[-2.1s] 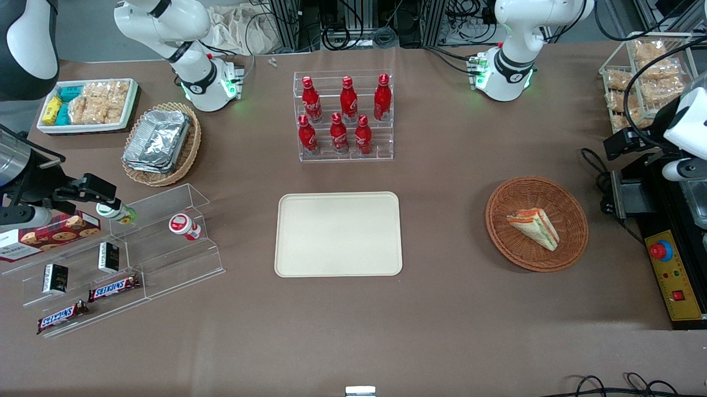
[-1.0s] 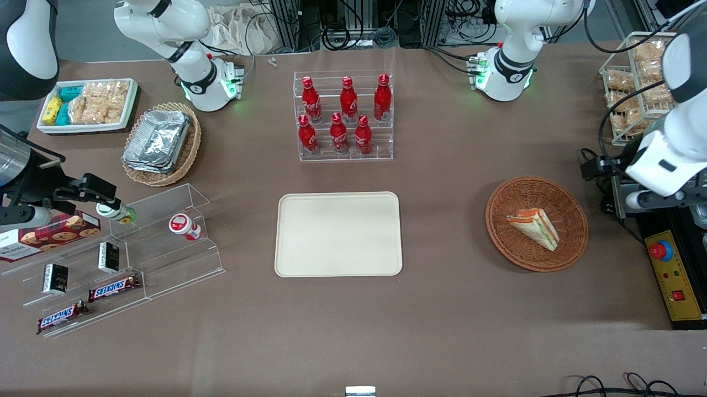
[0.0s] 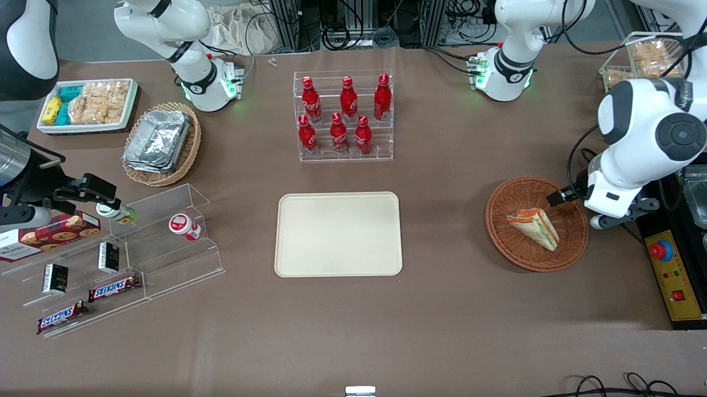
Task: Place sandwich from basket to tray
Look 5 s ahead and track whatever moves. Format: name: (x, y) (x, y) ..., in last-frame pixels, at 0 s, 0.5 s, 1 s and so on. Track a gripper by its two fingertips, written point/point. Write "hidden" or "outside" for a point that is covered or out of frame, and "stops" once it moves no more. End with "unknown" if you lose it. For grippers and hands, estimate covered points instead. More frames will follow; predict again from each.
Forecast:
wrapped triangular sandwich: (535, 227) (535, 227) (535, 227) (535, 227) (536, 226) (540, 222) (562, 207) (565, 192) (542, 185) (491, 194) (443, 213)
gripper: (553, 204)/(585, 190) (542, 221)/(565, 201) (538, 233)/(558, 211) (533, 235)/(551, 213) (533, 236)/(548, 216) (539, 229)/(543, 223) (564, 212)/(568, 206) (589, 192)/(594, 185) (542, 183)/(550, 179) (480, 180)/(493, 178) (434, 200)/(446, 200)

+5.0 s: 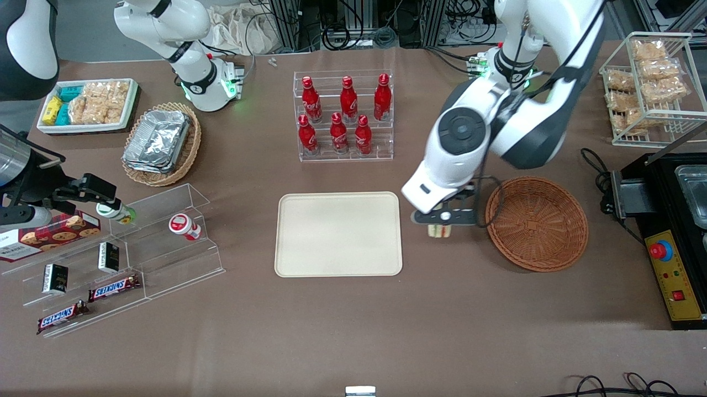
wrapped triangular sandwich: (440, 214) (410, 222) (395, 228) (387, 232) stops
gripper: (431, 202)/(443, 202) (399, 210)/(409, 211) (383, 224)/(392, 223) (380, 226)/(390, 226) (372, 226)/(398, 226) (399, 220)/(433, 218) (462, 202)/(502, 197) (501, 194)/(544, 185) (526, 195)/(570, 182) (561, 194)/(607, 181) (598, 187)/(647, 180)

